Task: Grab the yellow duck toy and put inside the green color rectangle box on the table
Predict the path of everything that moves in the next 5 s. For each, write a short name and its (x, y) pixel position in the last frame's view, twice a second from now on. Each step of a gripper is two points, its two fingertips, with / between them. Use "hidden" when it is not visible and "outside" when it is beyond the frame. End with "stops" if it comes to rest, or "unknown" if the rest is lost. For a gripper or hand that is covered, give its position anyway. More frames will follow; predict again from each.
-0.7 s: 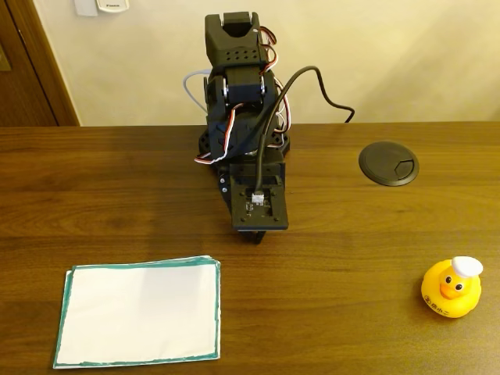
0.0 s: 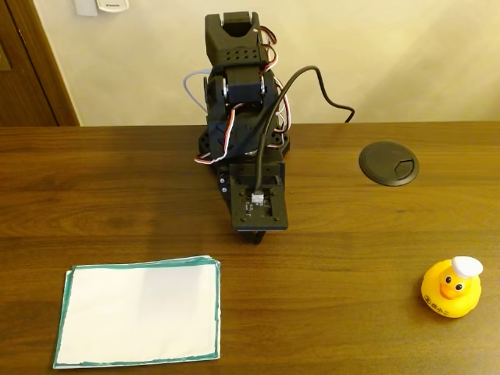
yellow rubber duck: (452, 288) (452, 288) (452, 288) (452, 288) (452, 288) (452, 288) (452, 288) (453, 287) (458, 284) (478, 284) (479, 284)
gripper: (255, 237)/(255, 237) (257, 239)/(250, 239) (273, 230)/(237, 233) (371, 240)/(320, 268) (437, 247)/(393, 291) (486, 245)/(441, 304) (487, 250)/(448, 304) (475, 250)/(430, 300) (485, 264)/(455, 294) (464, 266)/(464, 267) outside/(465, 304)

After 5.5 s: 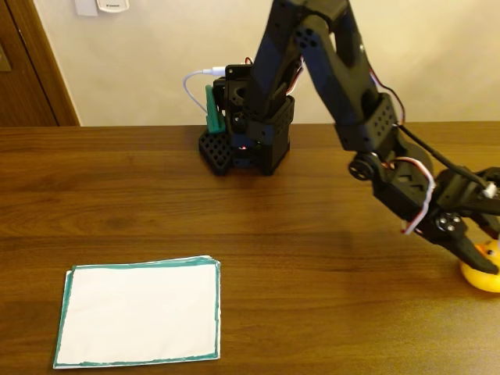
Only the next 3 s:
yellow rubber duck: (488, 266) (362, 260) (248, 268) (188, 282) (152, 298) stops
gripper: outside (382, 256)/(373, 262) (253, 274)/(241, 275) (185, 287)/(172, 287) (170, 302)/(142, 301) (243, 289)/(215, 294) (272, 261)/(272, 261)

